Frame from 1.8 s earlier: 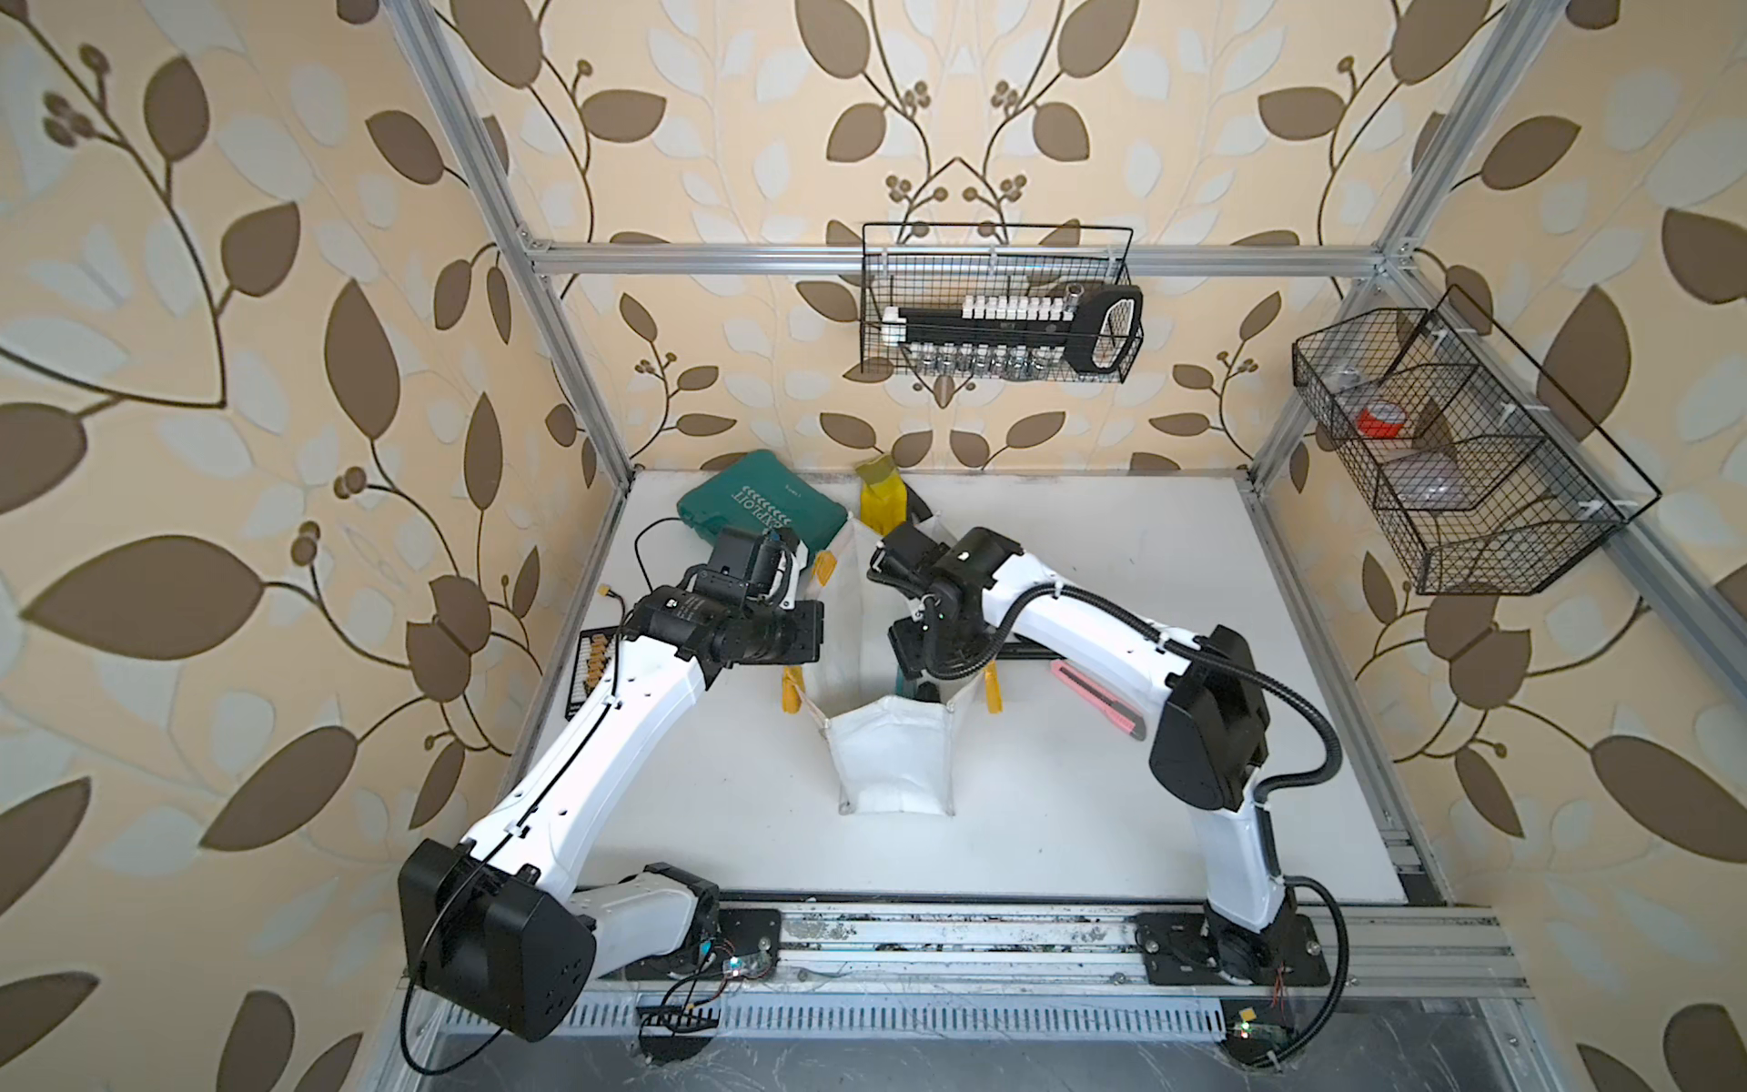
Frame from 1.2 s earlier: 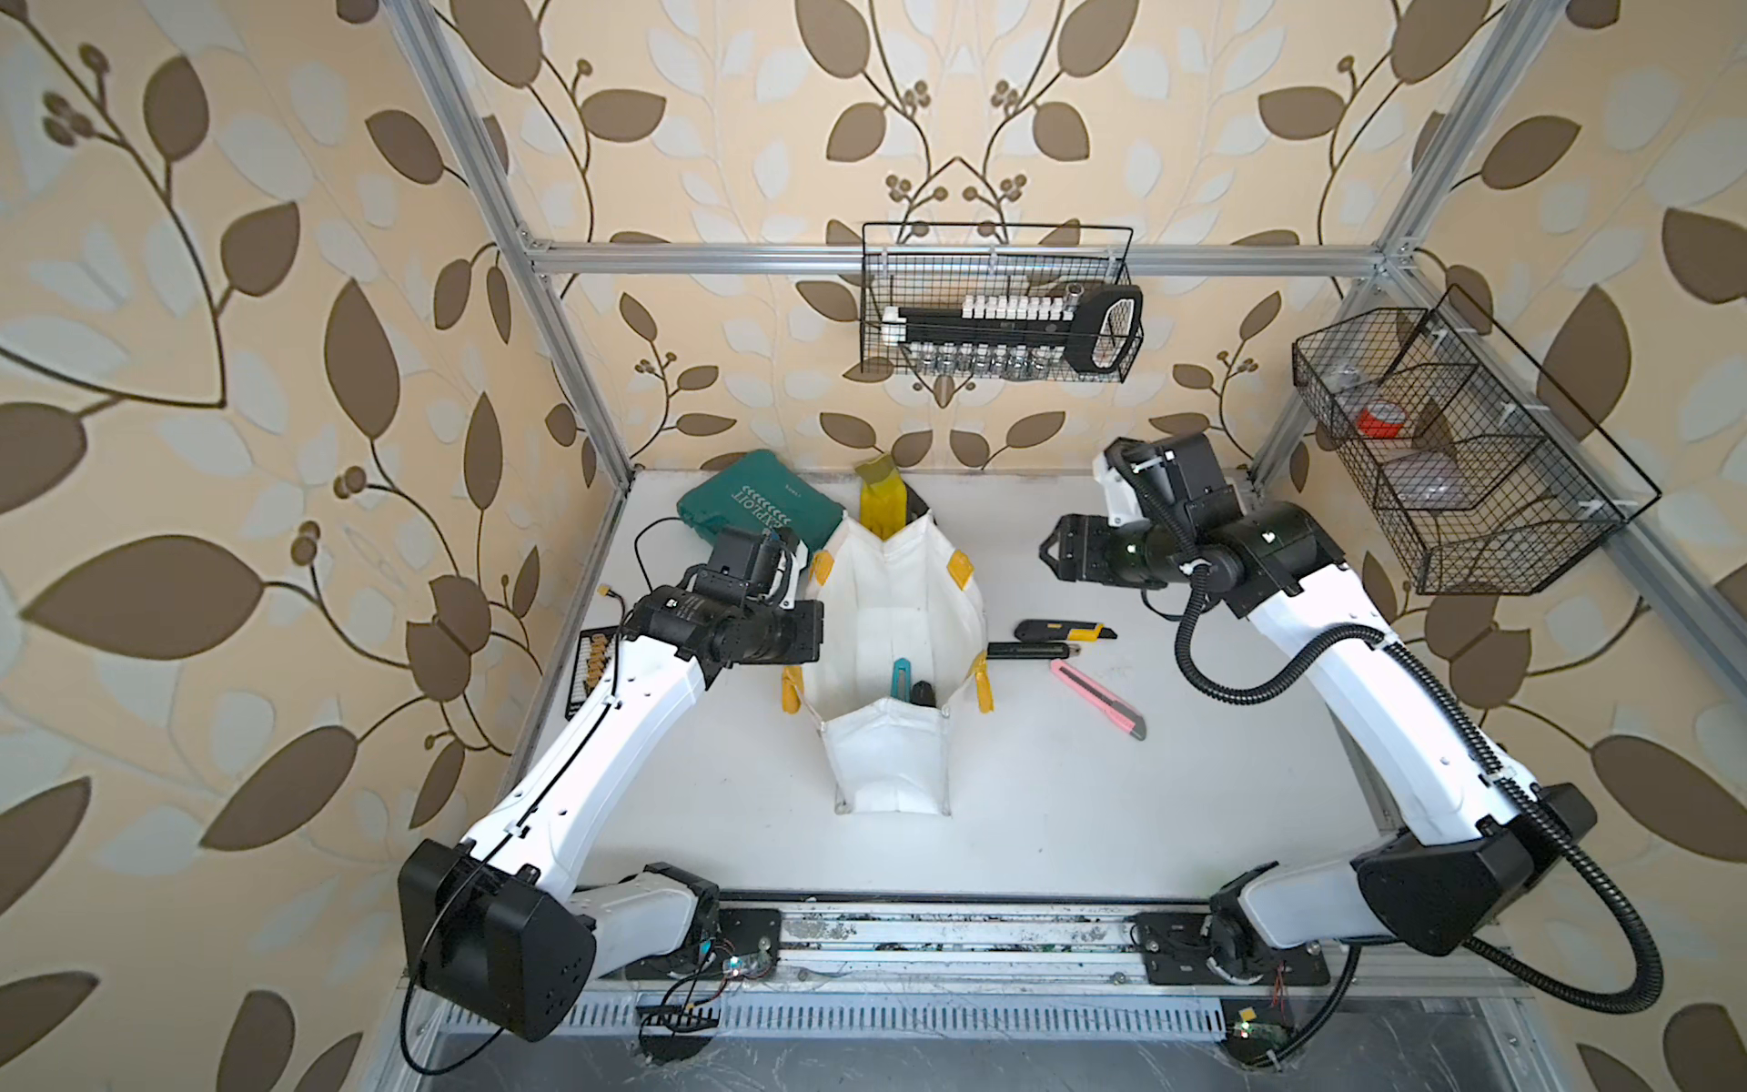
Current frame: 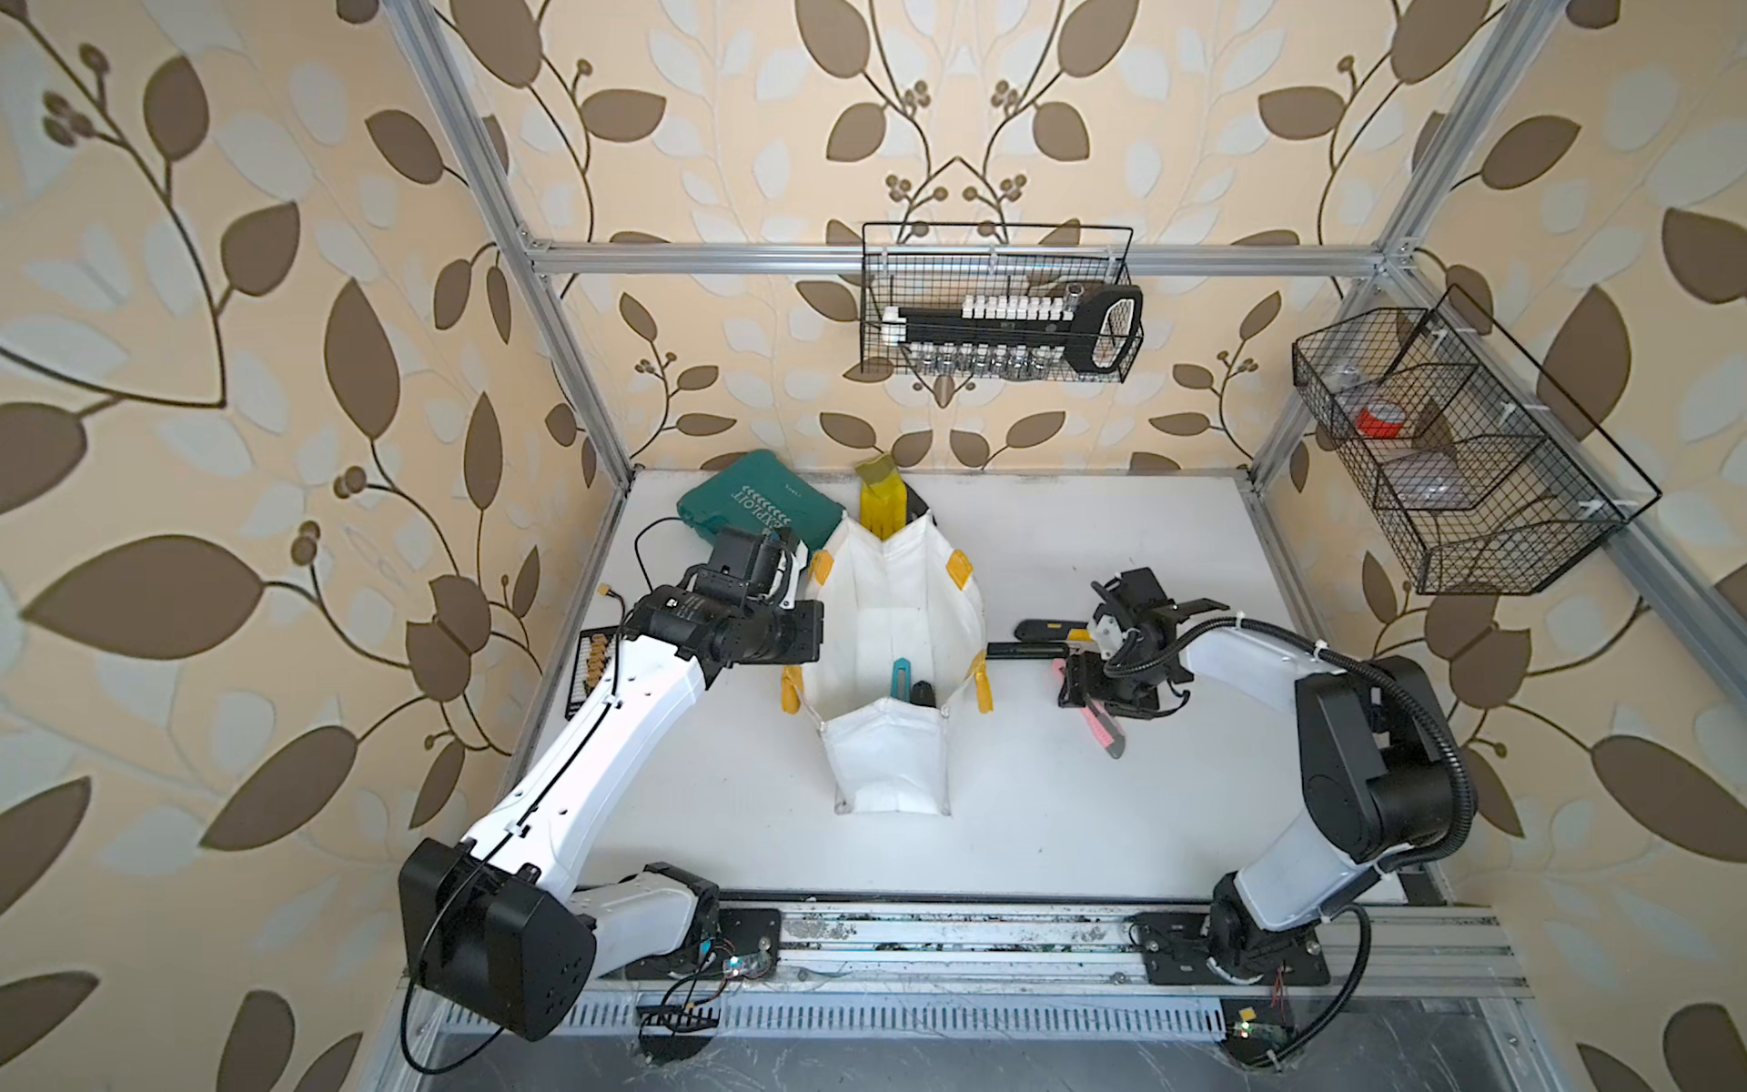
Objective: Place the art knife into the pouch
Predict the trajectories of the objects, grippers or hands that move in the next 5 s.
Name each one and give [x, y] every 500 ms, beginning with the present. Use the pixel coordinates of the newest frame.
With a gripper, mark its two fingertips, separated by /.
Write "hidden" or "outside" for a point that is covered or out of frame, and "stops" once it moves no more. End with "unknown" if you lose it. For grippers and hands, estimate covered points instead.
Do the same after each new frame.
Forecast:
pink art knife: [1089, 707] [1077, 703] [1064, 699] [1055, 642] [997, 547] [902, 591] hidden hidden hidden hidden hidden
robot's right gripper: [1060, 703]/[1105, 712] [1068, 717]/[1098, 718] [1047, 729]/[1066, 728] [1046, 645]/[1065, 644] [1006, 543]/[1026, 540] [886, 600]/[905, 594] [887, 669]/[903, 661] [915, 698]/[930, 689] [927, 715]/[943, 706] [924, 727]/[945, 713] [915, 726]/[952, 703]

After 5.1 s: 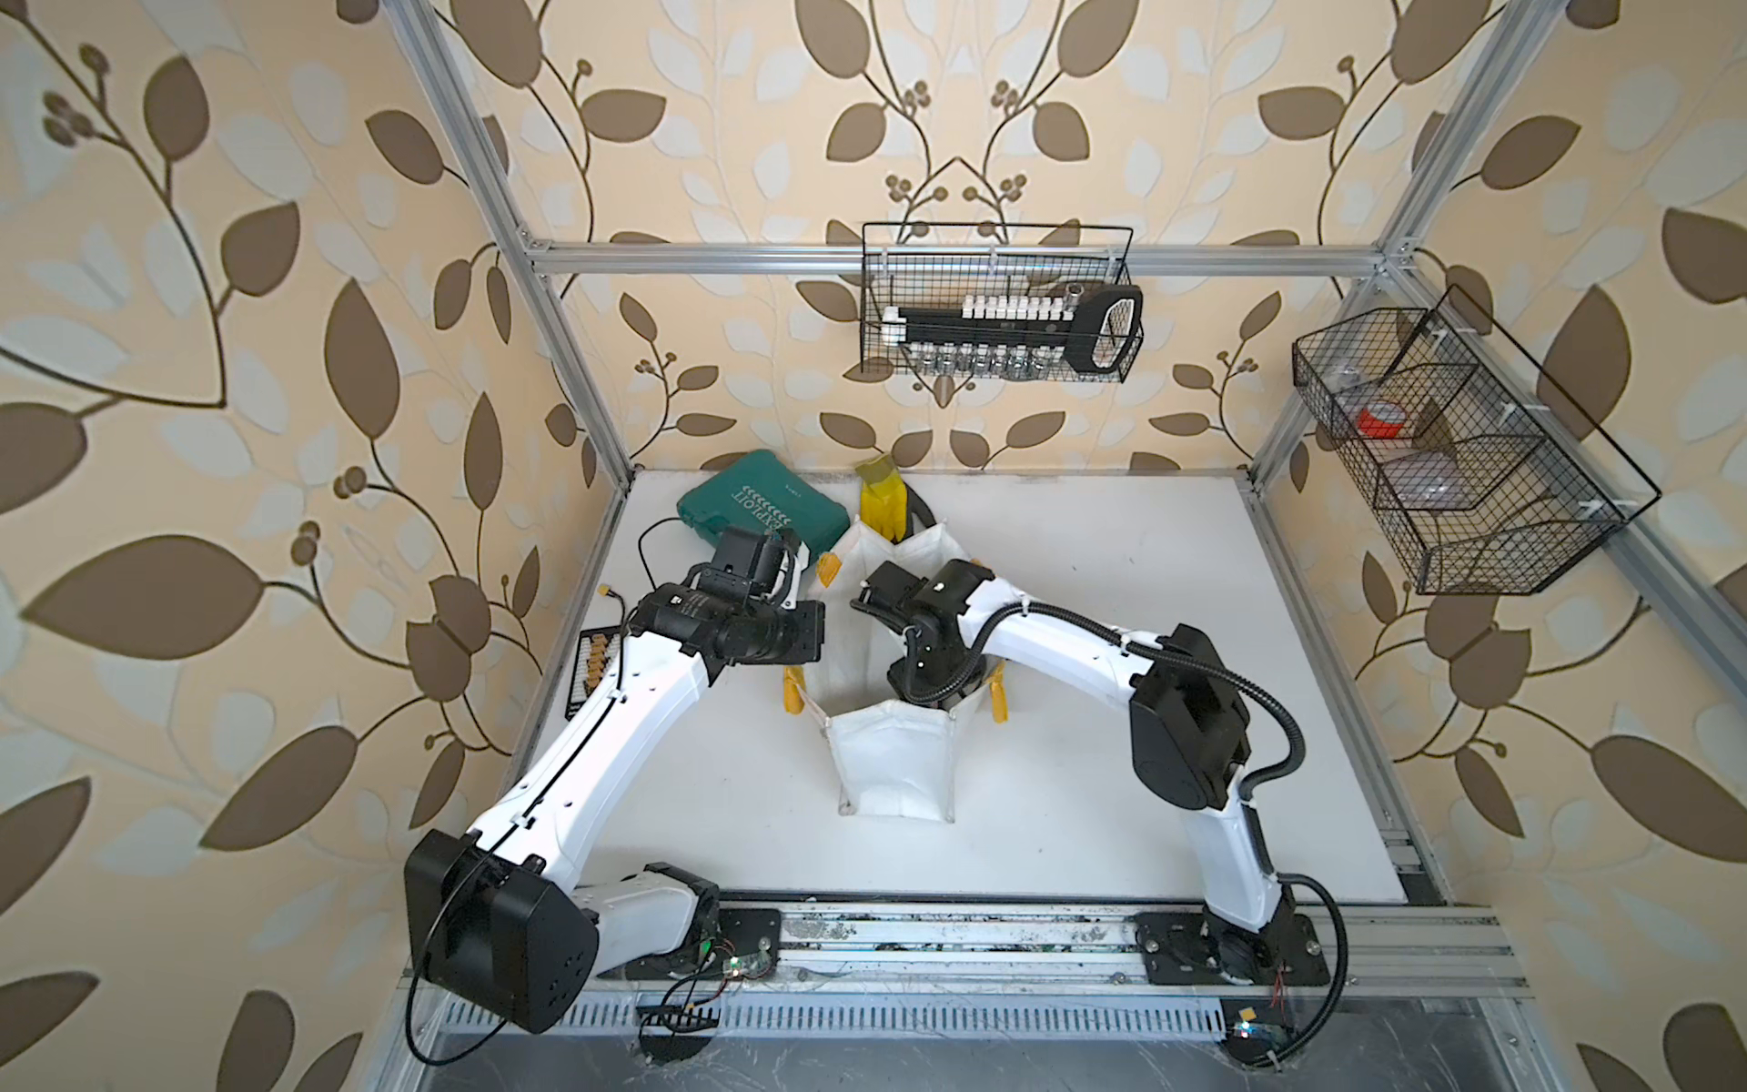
black and yellow art knife: hidden [1065, 631] [1065, 631] [1065, 631] [1060, 631] [1059, 626] [1055, 618] [1051, 615] [1051, 617] [1053, 598] [1017, 569]
robot's right gripper: [914, 708]/[951, 683] [929, 615]/[998, 577] [1101, 569]/[1169, 577] [1025, 650]/[1086, 656] [1011, 645]/[1071, 655] [1013, 626]/[1071, 641] [1013, 616]/[1071, 628] [1038, 625]/[1066, 629] [1042, 626]/[1060, 628] [1043, 618]/[1062, 621] [1013, 570]/[1035, 569]

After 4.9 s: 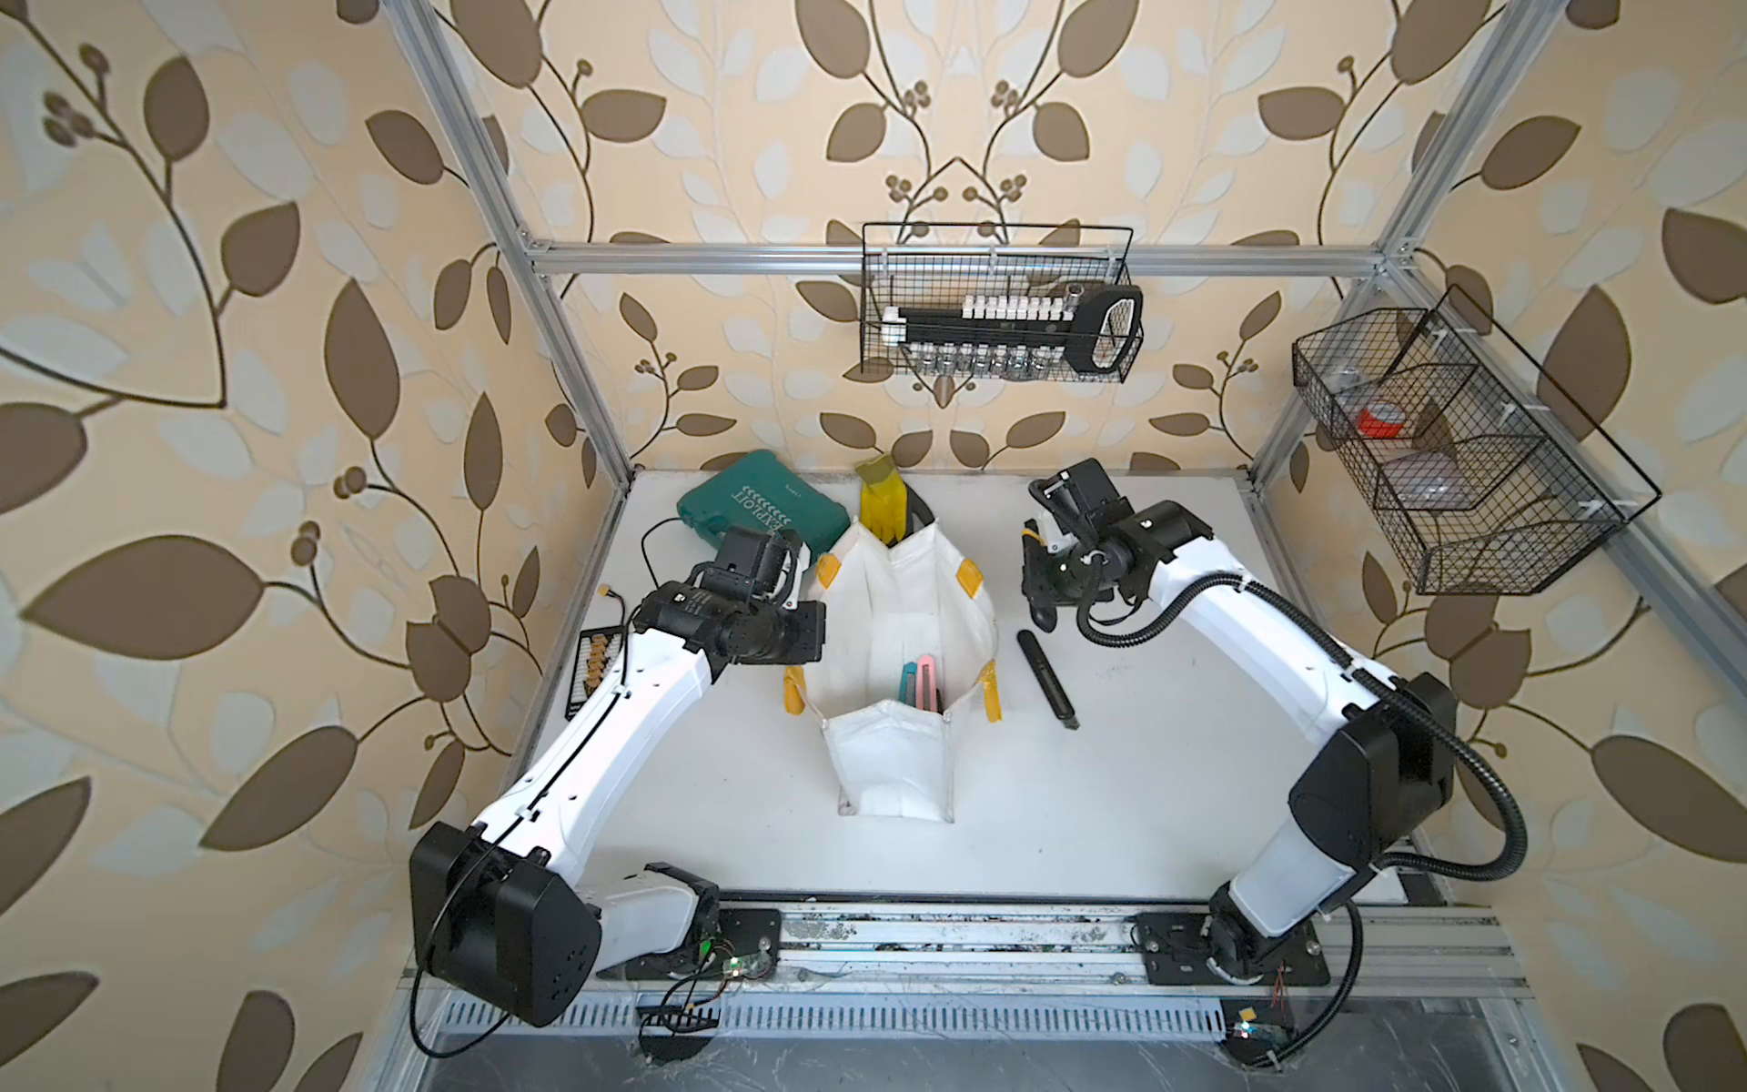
black and yellow art knife: [1037, 576] [960, 551] [891, 619] [893, 662] hidden hidden hidden [931, 677] stops
robot's right gripper: [1025, 588]/[1046, 588] [962, 551]/[985, 546] [877, 643]/[896, 635] [892, 693]/[909, 682] [922, 708]/[937, 695] [944, 704]/[959, 691] [932, 698]/[958, 678] [902, 647]/[944, 621] [1019, 536]/[1065, 526] [1075, 650]/[1116, 655] [1040, 679]/[1074, 679]

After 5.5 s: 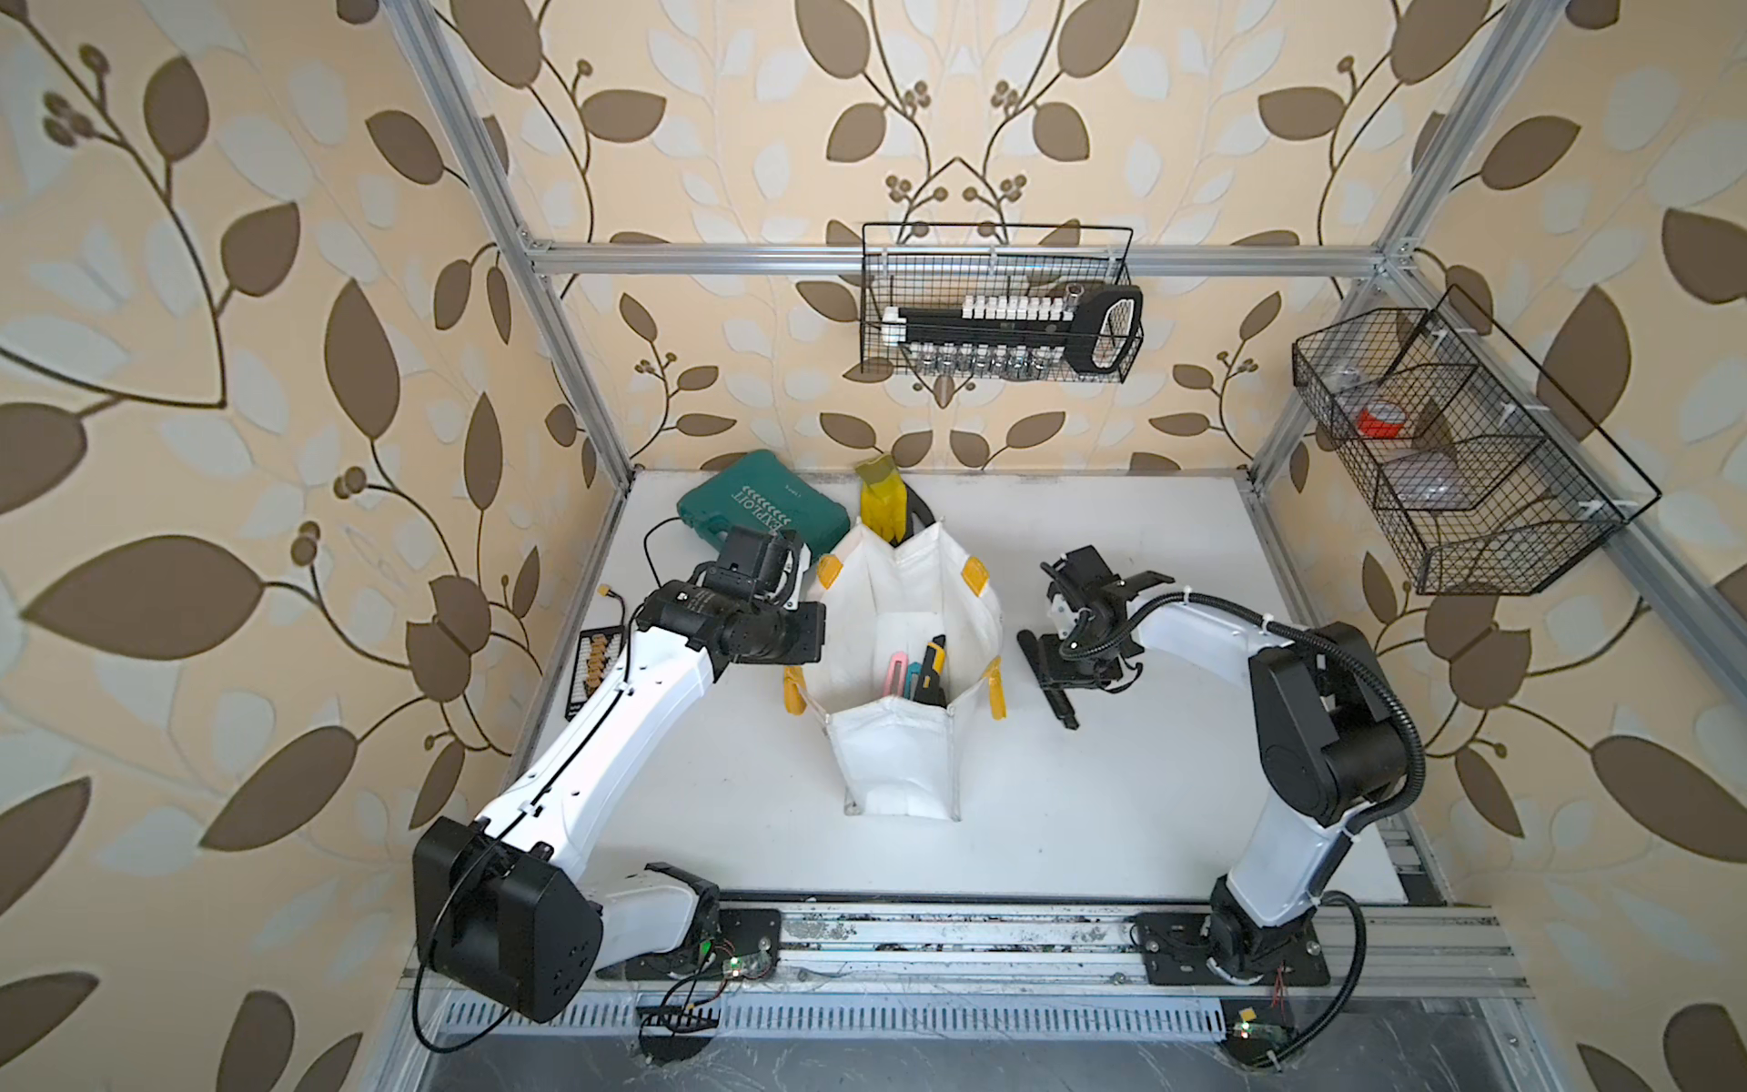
black art knife: [1048, 680] [1046, 680] [1032, 675] [1023, 674] [1017, 676] [1016, 680] [1016, 685] [1014, 688] [1013, 690] [1011, 691] [1031, 668]
robot's right gripper: [1041, 684]/[1065, 683] [1038, 687]/[1056, 686] [1034, 680]/[1045, 679] [1023, 683]/[1043, 681] [1018, 682]/[1023, 682] [1034, 678]/[1035, 677] [1012, 664]/[1045, 660] [994, 694]/[1022, 689] [999, 692]/[1014, 689] [998, 695]/[1014, 691] [1025, 687]/[1041, 685]

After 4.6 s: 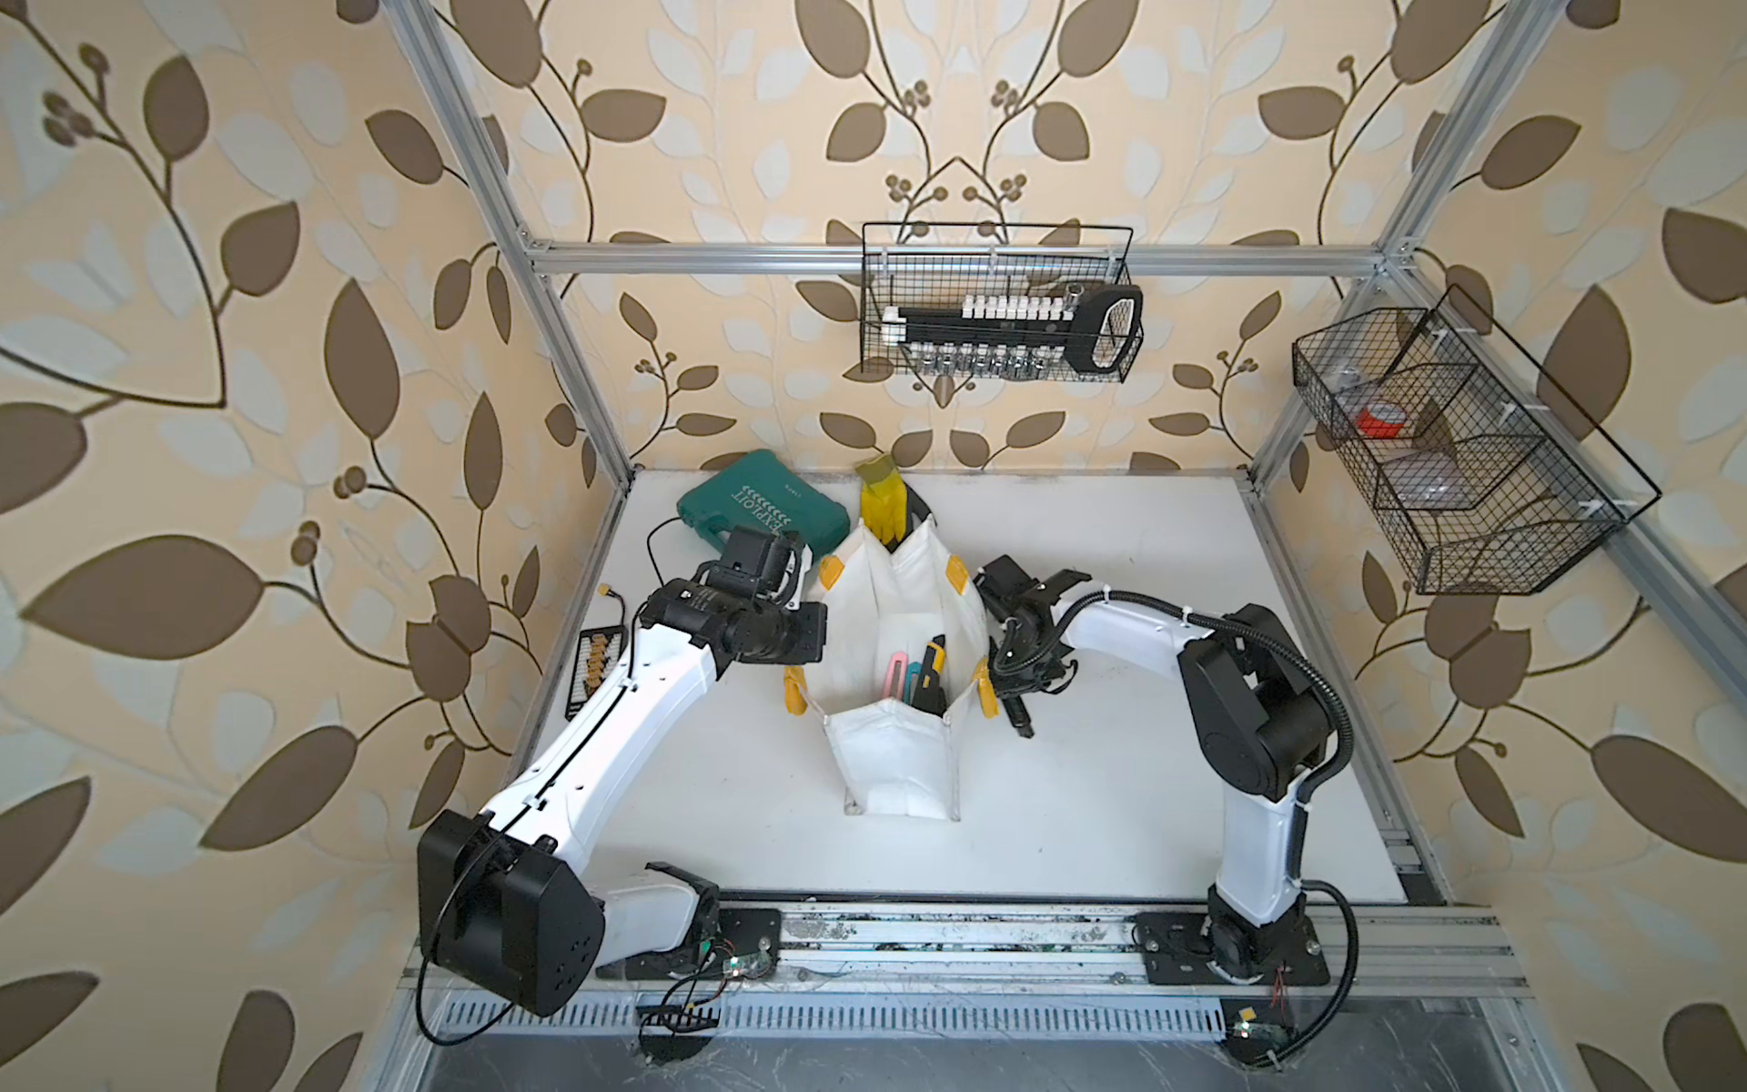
black art knife: [1010, 691] [1039, 659] [1036, 575] [933, 577] [898, 640] [898, 682] hidden [904, 696] stops
robot's left gripper: [819, 635]/[819, 635] [819, 635]/[819, 635] [818, 634]/[818, 634] [818, 635]/[818, 635] [818, 635]/[818, 635] [818, 635]/[818, 635] [818, 635]/[819, 636] [831, 631]/[831, 631] [839, 625]/[839, 625] [829, 613]/[867, 612] [738, 572]/[807, 566]
robot's right gripper: [999, 694]/[1013, 690] [1035, 671]/[1051, 668] [1030, 581]/[1047, 577] [930, 577]/[946, 569] [894, 672]/[909, 665] [898, 717]/[911, 709] [906, 726]/[924, 715] [889, 685]/[921, 665] [926, 600]/[983, 579] [953, 614]/[1016, 599] [947, 632]/[1009, 624]

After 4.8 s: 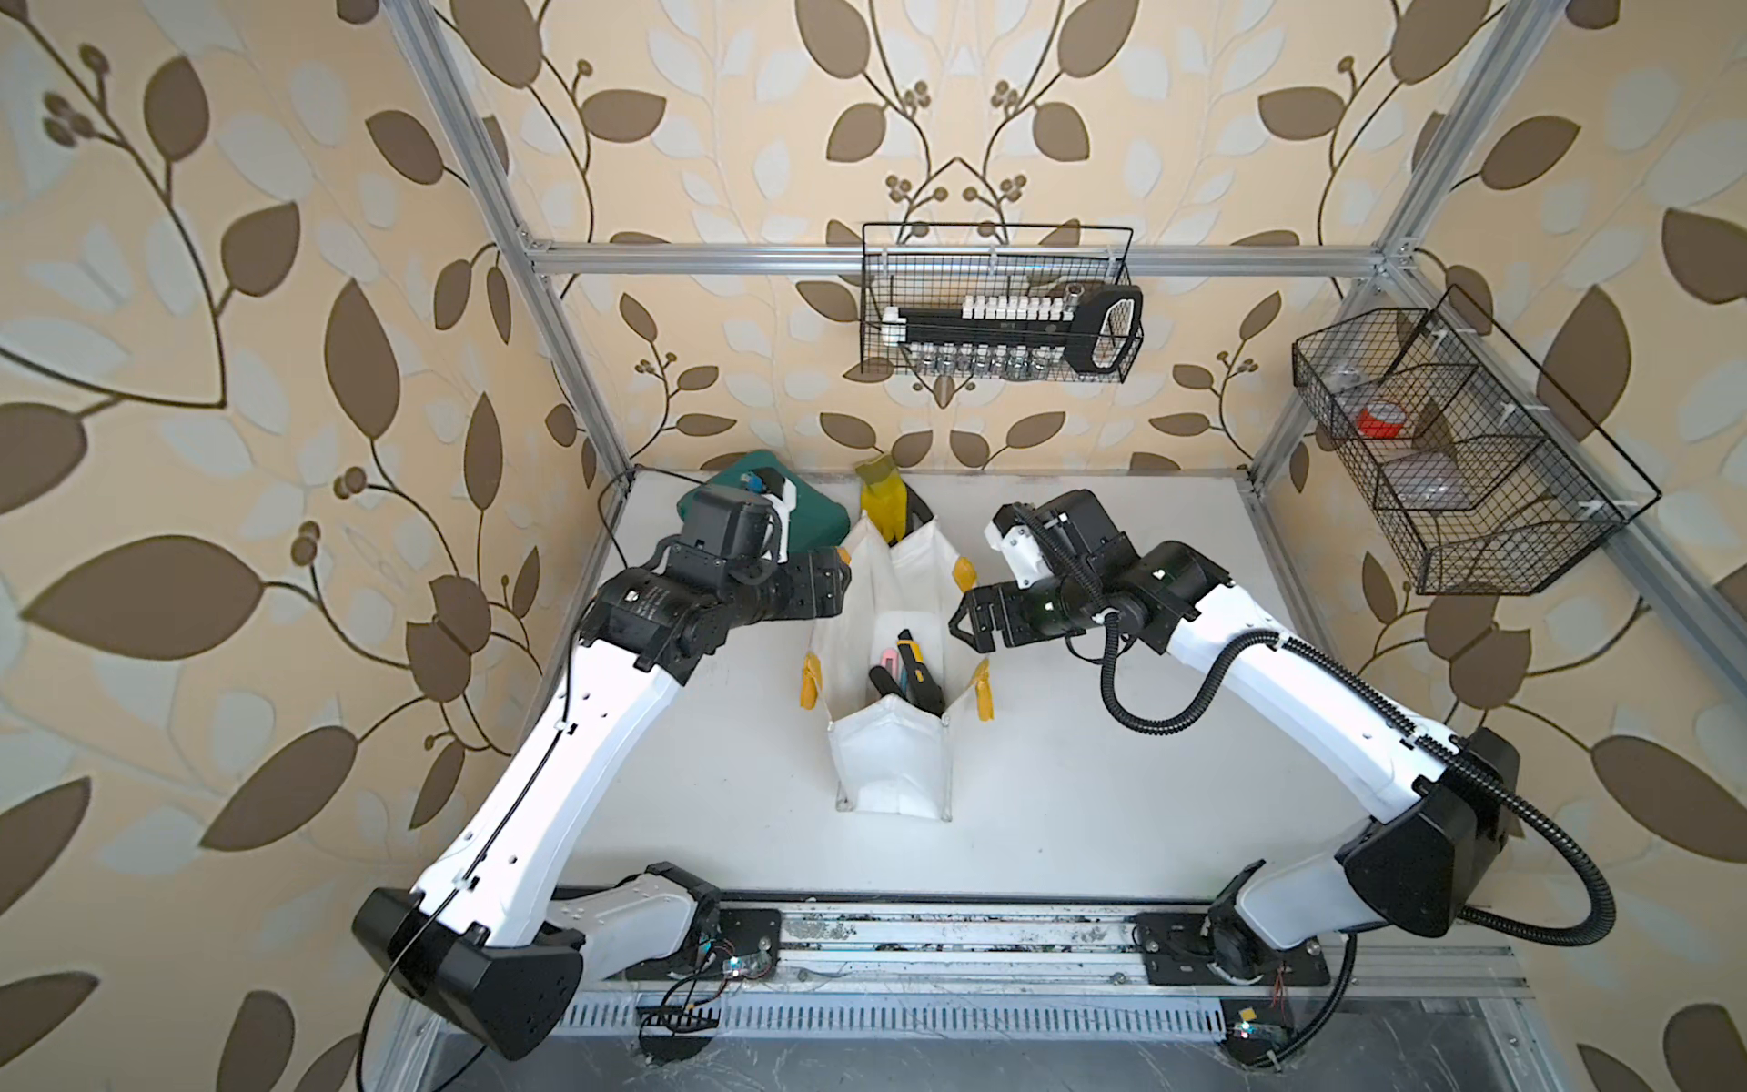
white pouch with yellow handles: [898, 666] [898, 666] [898, 666] [898, 668] [898, 669] [896, 669] [895, 669] [898, 669] [931, 647] [992, 614] [1018, 601]
robot's left gripper: [789, 571]/[849, 571] [712, 644]/[773, 623] [755, 637]/[804, 614] [827, 650]/[874, 633] [837, 654]/[883, 637] [837, 664]/[884, 648] [840, 667]/[886, 651] [839, 666]/[885, 651] [826, 665]/[875, 650] [769, 648]/[835, 627] [716, 663]/[786, 639]
robot's right gripper: [952, 628]/[1013, 617] [936, 631]/[999, 630] [911, 631]/[974, 641] [883, 627]/[947, 636] [864, 626]/[930, 634] [850, 625]/[914, 628] [856, 628]/[890, 629] [913, 640]/[925, 638] [939, 616]/[942, 616] [1020, 563]/[1024, 563] [1050, 528]/[1122, 525]

